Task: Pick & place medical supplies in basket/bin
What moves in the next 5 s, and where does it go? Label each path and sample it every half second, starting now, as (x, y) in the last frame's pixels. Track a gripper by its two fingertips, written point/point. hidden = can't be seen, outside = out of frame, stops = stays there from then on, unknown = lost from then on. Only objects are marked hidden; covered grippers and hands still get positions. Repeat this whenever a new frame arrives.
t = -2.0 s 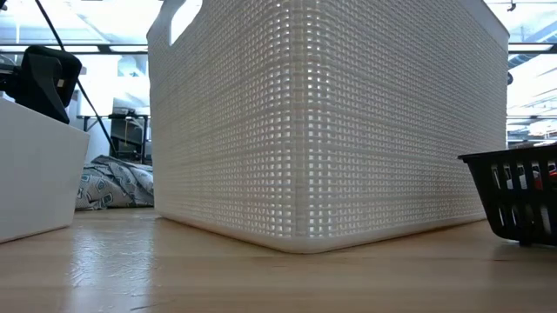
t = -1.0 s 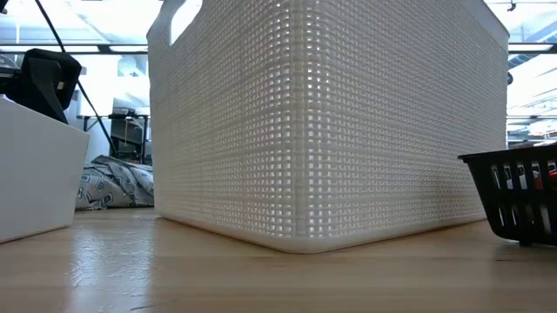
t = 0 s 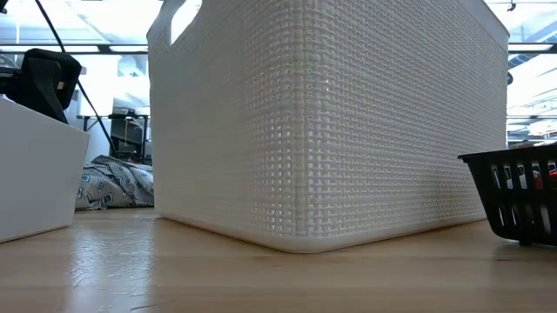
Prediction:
white woven plastic basket: (324, 110) (324, 110) (314, 112) stops

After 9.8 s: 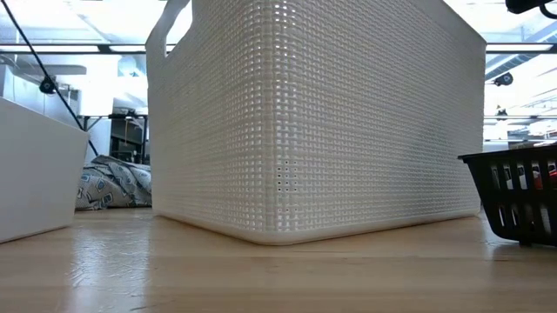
left gripper: outside (143, 16)/(172, 1) (145, 37)/(174, 23) (135, 87)/(169, 72) (115, 124)/(149, 113) (104, 144)/(131, 141) (99, 148)/(120, 151) (95, 145)/(115, 150) (90, 152)/(116, 156) (86, 162)/(122, 164) (78, 174)/(120, 178)

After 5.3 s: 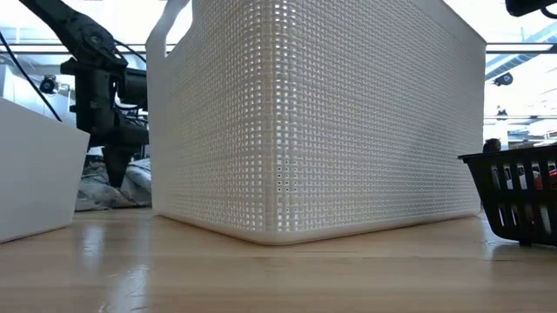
gray patterned soft pack: (120, 186) (123, 188) (123, 188) (123, 188) (122, 188) (122, 188) (122, 187) (122, 187) (124, 183) (128, 163) (146, 98)
left gripper: (71, 183)/(117, 188) (84, 181)/(134, 184) (85, 181)/(136, 184) (85, 181)/(136, 184) (83, 184)/(131, 188) (80, 188)/(127, 191) (89, 190)/(126, 191) (98, 191)/(125, 191) (109, 188)/(126, 187) (124, 166)/(140, 162) (150, 99)/(163, 92)

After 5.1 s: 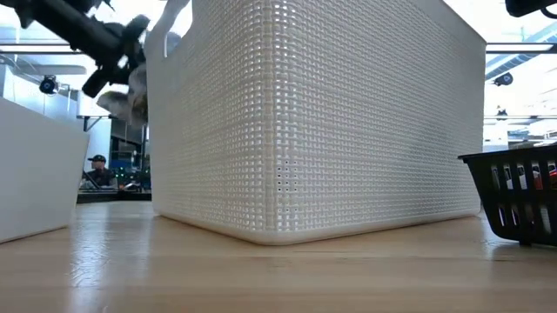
white woven plastic basket: (312, 112) (312, 112) (312, 112) (312, 112) (312, 112) (312, 112) (312, 112) (312, 112) (321, 112) (327, 110) (322, 110)
gray patterned soft pack: (150, 85) (178, 21) (191, 3) hidden hidden hidden hidden hidden hidden hidden hidden
left gripper: (155, 85)/(168, 77) (185, 19)/(195, 13) outside outside outside outside outside outside outside outside outside

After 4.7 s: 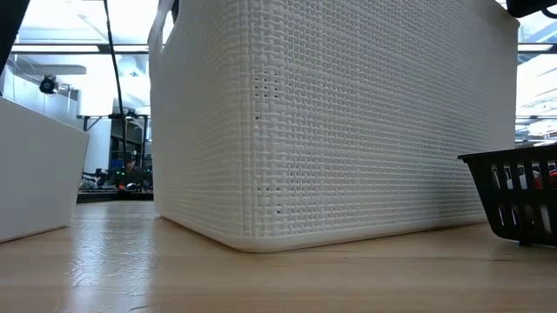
white woven plastic basket: (326, 110) (319, 110) (300, 110) (300, 110) (297, 110) (299, 110) stops

